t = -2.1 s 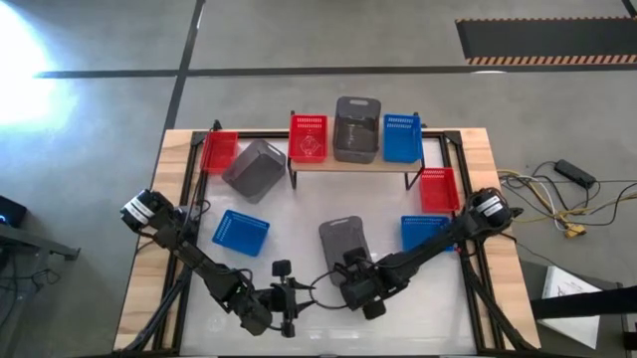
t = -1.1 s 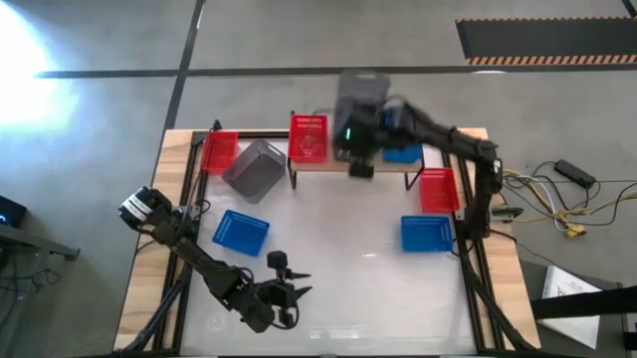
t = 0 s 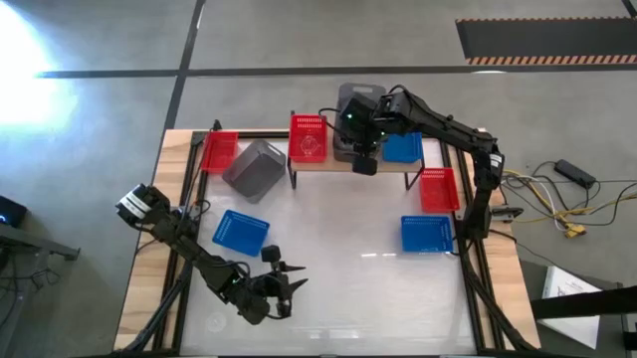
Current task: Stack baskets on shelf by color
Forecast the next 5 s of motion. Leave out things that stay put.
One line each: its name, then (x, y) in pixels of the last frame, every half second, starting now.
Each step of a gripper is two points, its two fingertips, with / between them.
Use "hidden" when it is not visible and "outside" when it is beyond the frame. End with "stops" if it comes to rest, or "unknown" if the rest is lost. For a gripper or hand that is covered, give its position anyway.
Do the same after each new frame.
robot's left gripper: (305, 269)/(307, 278) (305, 269)/(307, 279) (306, 270)/(308, 279) (306, 270)/(308, 279) (306, 270)/(308, 279) (306, 270)/(308, 279) (307, 270)/(309, 280) (289, 235)/(294, 244) (253, 167)/(258, 171) (219, 158)/(222, 163) (208, 161)/(211, 175)
robot's right gripper: (355, 147)/(355, 147) (354, 152)/(354, 147) (353, 157)/(354, 146) (352, 159)/(352, 157) (352, 158)/(352, 158) (352, 158)/(352, 155) (364, 155)/(365, 149) (370, 241)/(370, 234) (362, 278)/(361, 272) (359, 280)/(358, 274) (360, 283)/(359, 277)

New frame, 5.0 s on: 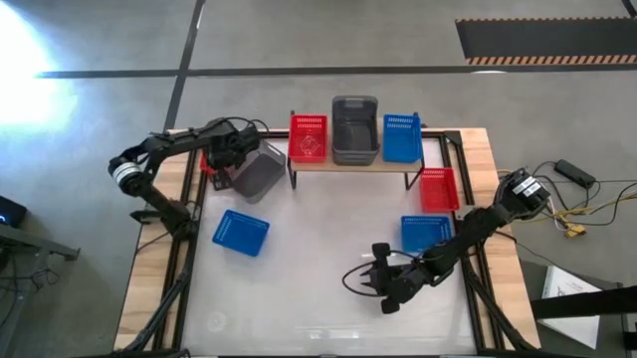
gray plastic basket: (255, 171) (260, 165) (265, 155) stops
red plastic basket: (219, 152) (219, 152) (218, 153) (219, 154) (244, 147) (275, 139) (305, 130) (313, 125) (312, 128) (312, 137) (310, 137)
robot's left gripper: (208, 161)/(211, 175) (215, 158)/(217, 169) (221, 169)/(221, 169) (216, 170)/(216, 170) (240, 154)/(240, 154) (301, 158)/(301, 158) (308, 153)/(308, 153) (304, 151)/(304, 151) (305, 150)/(305, 153) (305, 148)/(306, 156) (275, 132)/(279, 137)

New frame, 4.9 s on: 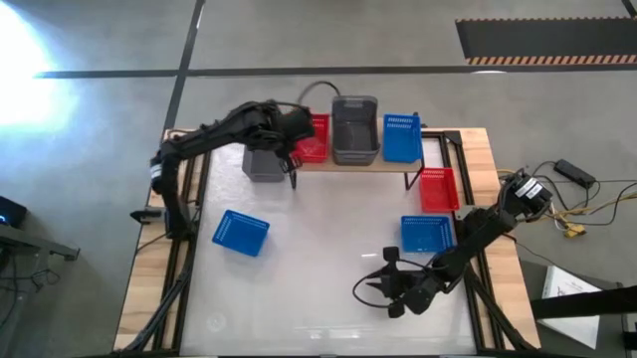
blue plastic basket: (427, 234) (427, 234) (427, 234) (427, 234) (427, 234) (427, 234) (428, 234) (424, 227) (412, 201) (398, 171) (408, 123)
robot's left gripper: (283, 133)/(286, 140) (280, 136)/(281, 136) (286, 135)/(286, 135) (289, 135)/(289, 135) (267, 150)/(267, 150) (294, 210)/(294, 210) (306, 236)/(306, 236) (313, 244)/(313, 244) stops
robot's right gripper: (366, 283)/(365, 280) (364, 284)/(363, 281) (364, 285)/(363, 281) (364, 285)/(363, 281) (385, 263)/(385, 260) (402, 240)/(403, 238) (397, 234)/(405, 227) (400, 238)/(403, 235) (391, 273)/(391, 273) (396, 203)/(396, 203) (402, 145)/(402, 145)

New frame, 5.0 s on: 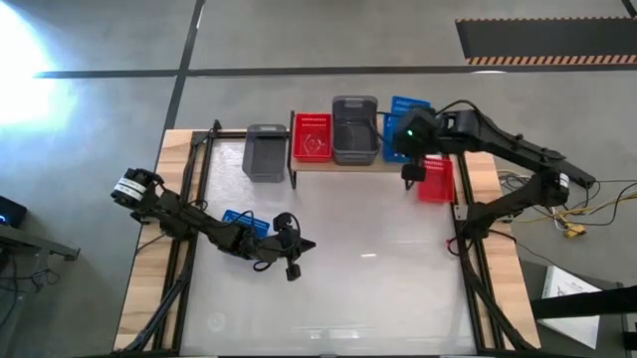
blue plastic basket: (408, 123) (402, 130) (401, 136) stops
red plastic basket: (435, 180) (435, 180) (435, 180) (435, 180) (435, 180) (435, 180) (435, 180) (434, 180) (435, 180) (431, 192) (418, 219)
robot's right gripper: (402, 145)/(402, 145) (396, 149)/(396, 149) (397, 151)/(398, 146) (397, 162)/(398, 155) (400, 158)/(400, 154) (407, 173)/(409, 164) (421, 216)/(423, 208) (422, 212)/(426, 204) (421, 207)/(428, 197) (417, 219)/(421, 208) (395, 254)/(397, 243)

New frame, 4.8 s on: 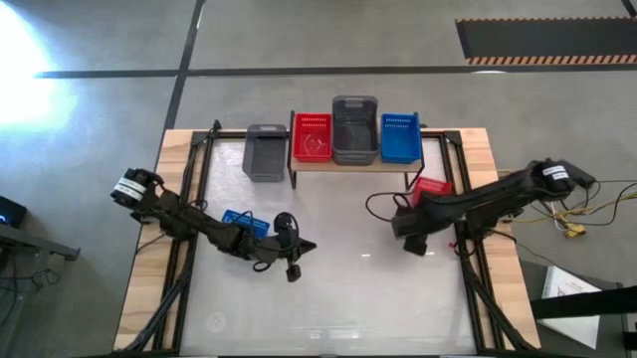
red plastic basket: (429, 200) (402, 247) (404, 246) (356, 247) (323, 242) (312, 235) (313, 234) (313, 234) (310, 195) (307, 156) (307, 124)
robot's left gripper: (316, 245)/(316, 246) (316, 246)/(316, 246) (316, 246)/(316, 246) (315, 252)/(315, 252) (307, 264)/(307, 264) (309, 264)/(309, 264) (324, 252)/(327, 265) (321, 250)/(324, 257) (319, 263)/(319, 263) (301, 180)/(301, 180) (305, 146)/(305, 146)
robot's right gripper: (410, 231)/(413, 220) (379, 275)/(377, 262) (390, 279)/(395, 267) (369, 273)/(369, 273) (317, 259)/(317, 258) (342, 264)/(343, 255) (372, 263)/(374, 257) stops

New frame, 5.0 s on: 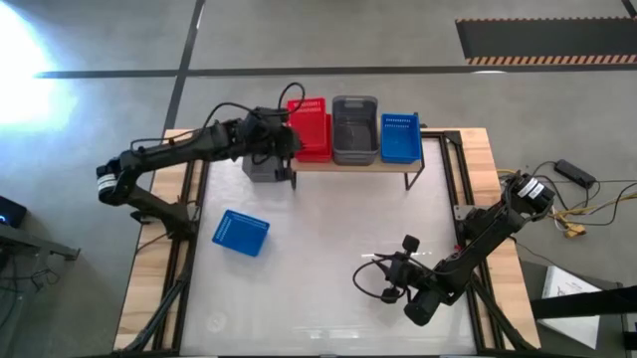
red plastic basket: (307, 124) (308, 130) (310, 136) stops
blue plastic basket: (241, 233) (241, 233) (241, 233) (241, 233) (241, 233) (258, 236) (301, 244) (318, 248) (322, 247) (358, 235) (394, 170)
robot's left gripper: (305, 146)/(305, 146) (308, 152)/(308, 152) (304, 139)/(306, 148) (270, 193)/(272, 203) (241, 224)/(246, 231) (309, 239)/(311, 248) (335, 262)/(334, 271) (285, 234)/(290, 243) (291, 242)/(296, 249) (295, 244)/(299, 252) (299, 242)/(303, 249)
robot's right gripper: (373, 260)/(374, 256) (373, 260)/(374, 257) (373, 260)/(374, 257) (373, 259)/(375, 256) (373, 257)/(375, 253) (373, 254)/(375, 251) (369, 263)/(371, 259) (328, 279)/(328, 267) (318, 272)/(318, 267) (360, 275)/(360, 275) (396, 198)/(396, 198)

